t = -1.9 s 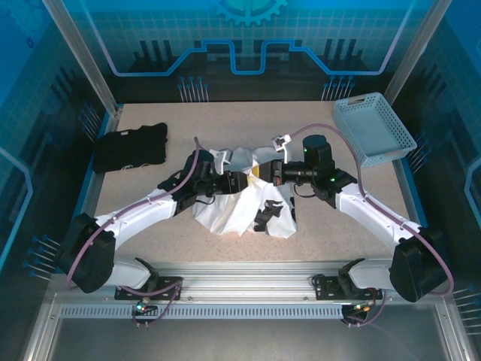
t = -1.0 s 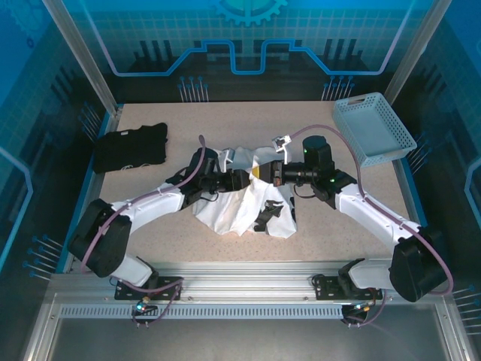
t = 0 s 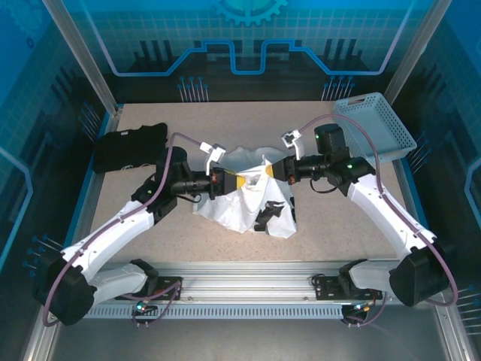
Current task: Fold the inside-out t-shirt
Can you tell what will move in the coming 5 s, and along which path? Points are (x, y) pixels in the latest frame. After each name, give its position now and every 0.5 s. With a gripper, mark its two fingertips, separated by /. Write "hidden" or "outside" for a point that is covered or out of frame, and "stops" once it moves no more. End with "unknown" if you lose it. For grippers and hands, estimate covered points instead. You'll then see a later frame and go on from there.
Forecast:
robot's left gripper: (244, 180)/(244, 180) (246, 188)/(246, 188) (245, 190)/(245, 190) (245, 190)/(245, 190) (243, 188)/(243, 188) (223, 186)/(230, 189) (232, 193)/(244, 199) (245, 196)/(246, 196) (244, 198)/(245, 198) (243, 197)/(243, 198) (213, 200)/(222, 203)
robot's right gripper: (268, 171)/(268, 170) (269, 178)/(273, 177) (265, 186)/(271, 180) (248, 183)/(251, 179) (251, 181)/(251, 181) (241, 179)/(241, 179) (238, 172)/(239, 172) (251, 170)/(252, 170) (260, 189)/(264, 184) (252, 198)/(252, 198) (240, 221)/(240, 221)

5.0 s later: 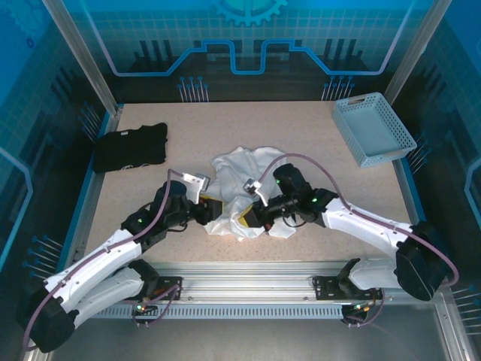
robot's left gripper: (214, 200)/(223, 203) (189, 202)/(205, 201) (213, 236)/(229, 237) (222, 245)/(230, 245) (223, 245)/(229, 245) (222, 248)/(228, 248) (223, 237)/(224, 237) (218, 217)/(218, 217) (218, 218)/(218, 218) (220, 215)/(220, 215) (227, 194)/(227, 194)
robot's right gripper: (240, 221)/(240, 220) (227, 230)/(230, 225) (262, 218)/(270, 215) (257, 225)/(265, 223) (254, 227)/(258, 226) (253, 227)/(258, 225) (253, 219)/(257, 218) (254, 225)/(262, 220) (255, 226)/(260, 223) (261, 208)/(262, 207) (258, 202)/(269, 191)

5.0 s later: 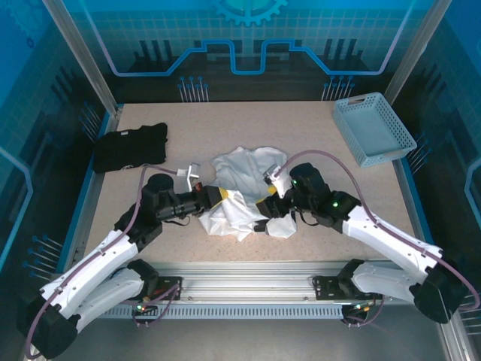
white t-shirt with black print: (248, 194) (248, 194) (248, 194) (249, 194) (250, 194) (249, 194) (249, 194) (248, 194) (248, 195) (245, 189) (239, 170)
robot's left gripper: (227, 194)/(227, 194) (226, 197)/(226, 197) (226, 198)/(226, 197) (217, 194)/(222, 193) (218, 182)/(228, 198) (231, 179)/(240, 198) (234, 184)/(239, 194) (235, 191)/(235, 191) (213, 185)/(213, 185) (207, 186)/(207, 186) (167, 127)/(167, 127)
robot's right gripper: (258, 203)/(268, 191) (235, 205)/(243, 186) (234, 196)/(236, 191) (238, 193)/(238, 192) (243, 182)/(243, 182) (242, 185)/(242, 185) (242, 185)/(242, 185) (245, 186)/(245, 185) (273, 181)/(287, 177) (269, 187)/(270, 187) (315, 127)/(315, 128)

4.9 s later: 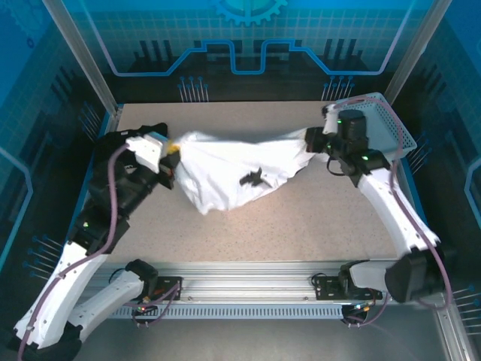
white t-shirt with black print: (238, 166) (244, 186) (249, 191) (250, 191) (250, 190) (244, 176) (238, 155) (242, 158) (241, 168) (234, 171) (230, 173)
robot's left gripper: (178, 143)/(179, 143) (180, 151)/(180, 152) (182, 166)/(183, 166) (181, 166)/(181, 166) (182, 167)/(182, 167) (161, 149)/(161, 149) (102, 89)/(103, 89) (127, 92)/(127, 92) (139, 57)/(139, 56) (78, 70)/(78, 70) (75, 40)/(75, 40)
robot's right gripper: (307, 133)/(307, 133) (297, 187)/(306, 188) (307, 175)/(320, 177) (309, 173)/(317, 176) (310, 171)/(311, 172) (321, 136)/(321, 136) (355, 105)/(355, 105) (362, 113)/(363, 113) (358, 71)/(359, 71) (399, 84)/(400, 84) (427, 86)/(428, 86)

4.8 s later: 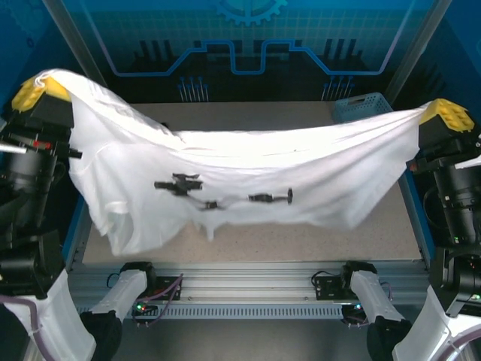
robot's left gripper: (50, 70)/(51, 70) (160, 52)/(161, 52) (183, 94)/(195, 89) (195, 155)/(207, 147) (180, 199)/(194, 190) (185, 204)/(199, 194) (180, 185)/(194, 176) (182, 200)/(195, 191) (182, 202)/(195, 192) (182, 201)/(195, 191) (188, 204)/(204, 198)
robot's right gripper: (438, 100)/(439, 99) (365, 73)/(366, 73) (311, 99)/(320, 100) (313, 166)/(323, 169) (289, 198)/(297, 202) (314, 179)/(321, 184) (233, 208)/(242, 203) (203, 239)/(213, 231) (219, 237)/(220, 236) (235, 231)/(237, 230) (236, 231)/(246, 224)

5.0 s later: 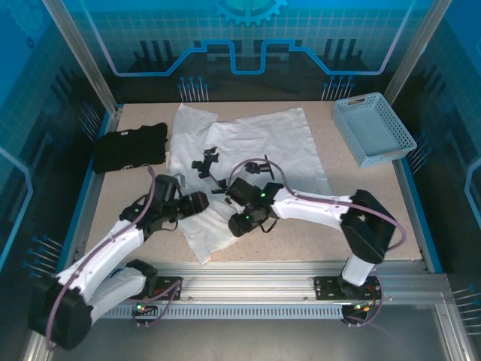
white t-shirt with black print: (238, 174) (238, 174) (238, 174) (239, 174) (239, 172) (240, 171) (240, 171) (237, 171) (230, 169) (226, 168) (239, 180)
robot's left gripper: (189, 207)/(205, 201) (188, 256)/(207, 255) (196, 257)/(211, 258) (197, 258)/(200, 258) (196, 238)/(196, 238) (195, 230)/(195, 230) (198, 229)/(198, 229) (196, 227)/(196, 227) (155, 157)/(155, 157) (92, 89)/(92, 89) (151, 69)/(152, 69)
robot's right gripper: (236, 229)/(247, 223) (263, 208)/(277, 204) (266, 212)/(281, 208) (268, 211)/(282, 207) (305, 198)/(321, 200) (327, 210)/(340, 216) (324, 205)/(336, 210) (329, 203)/(329, 203) (345, 146)/(345, 146) (390, 115)/(391, 115) (348, 95)/(349, 95)

